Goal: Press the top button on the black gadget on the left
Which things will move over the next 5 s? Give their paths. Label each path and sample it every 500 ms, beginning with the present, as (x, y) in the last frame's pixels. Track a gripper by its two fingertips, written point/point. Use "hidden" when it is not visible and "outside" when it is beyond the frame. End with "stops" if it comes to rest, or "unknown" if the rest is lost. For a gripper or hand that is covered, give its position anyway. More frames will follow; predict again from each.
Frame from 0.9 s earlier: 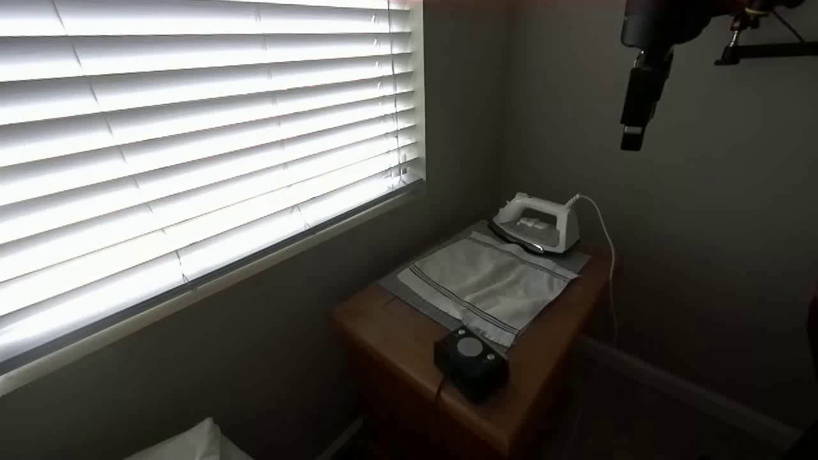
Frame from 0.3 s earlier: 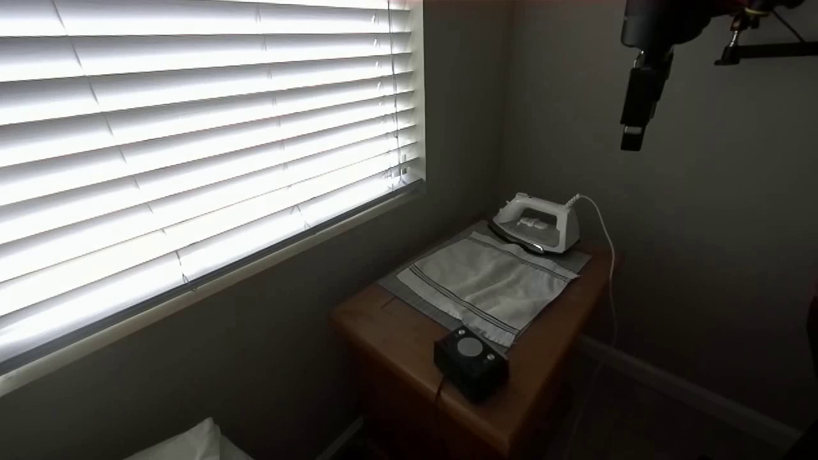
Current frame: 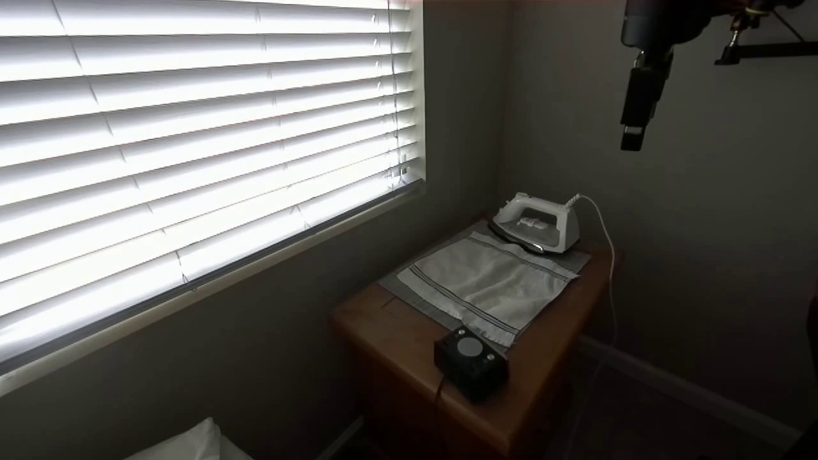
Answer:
gripper: (642, 118)/(629, 148) (598, 165)/(595, 187) (566, 227)/(571, 242) (531, 275)/(531, 282) (495, 297)/(495, 298) (485, 306)/(485, 306) (485, 308)/(485, 308) (478, 322)/(477, 322) (470, 336)/(470, 336) stops

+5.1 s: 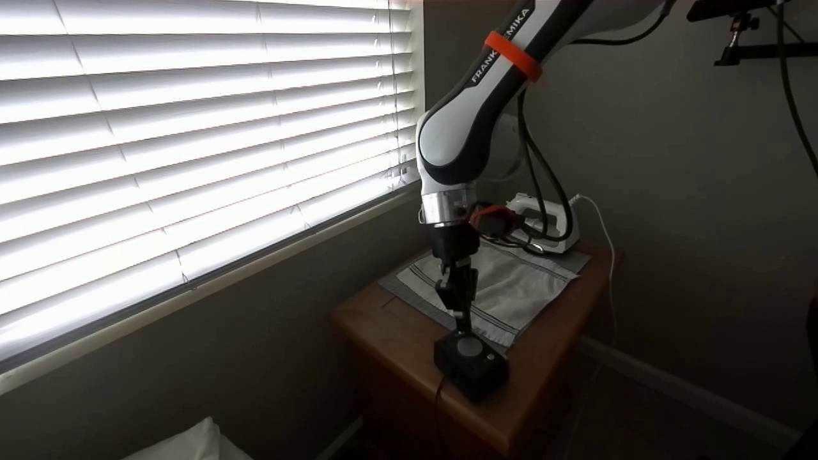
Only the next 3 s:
gripper: (466, 332)/(466, 332) (469, 335)/(469, 335) (469, 336)/(469, 336) (467, 333)/(466, 333) (462, 331)/(462, 331) (464, 288)/(462, 291) (497, 220)/(481, 234)

